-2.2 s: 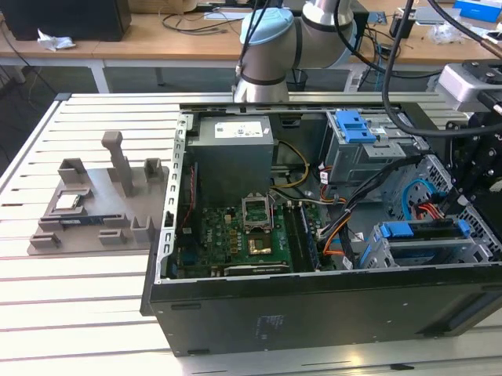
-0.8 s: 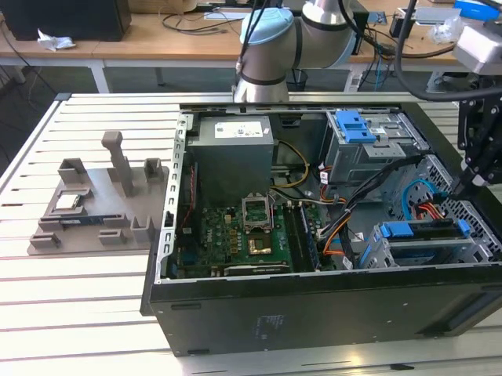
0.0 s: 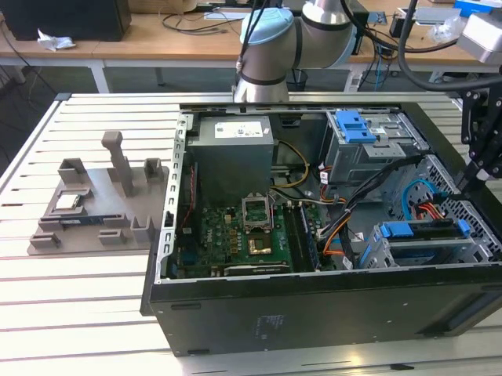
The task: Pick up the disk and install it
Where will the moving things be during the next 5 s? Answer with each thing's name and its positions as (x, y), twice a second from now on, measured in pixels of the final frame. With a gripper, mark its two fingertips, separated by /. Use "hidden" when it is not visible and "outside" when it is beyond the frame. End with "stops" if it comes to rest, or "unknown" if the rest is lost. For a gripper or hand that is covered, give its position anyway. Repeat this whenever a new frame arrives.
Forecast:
blue SATA cable: (420, 197) (420, 197) (420, 197) (420, 197) (420, 198) (419, 198) (419, 199) (419, 200) (418, 203) (417, 206) (417, 207)
gripper: (460, 188)/(460, 188) (460, 188)/(460, 188) (455, 182)/(464, 195) (442, 189)/(451, 202) (435, 194)/(443, 207) (434, 195)/(443, 207) (438, 201)/(439, 201) (439, 201)/(439, 201) (439, 210)/(439, 210) (437, 217)/(437, 217) (433, 220)/(433, 220)

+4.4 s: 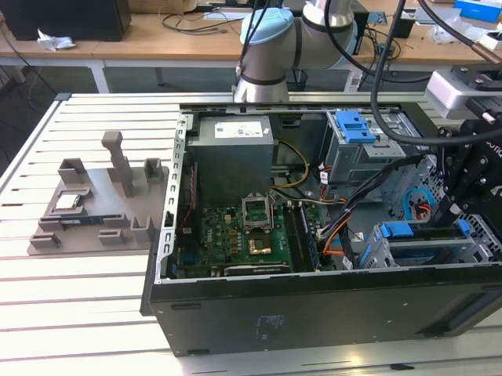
gripper: (437, 216)/(438, 216) (433, 220)/(433, 220) (433, 222)/(433, 222) (433, 223)/(433, 223) (431, 224)/(431, 224) (430, 222)/(430, 222) (428, 219)/(428, 219) (425, 216)/(425, 216) (424, 215)/(424, 215) (425, 212)/(425, 212) (431, 199)/(431, 199)

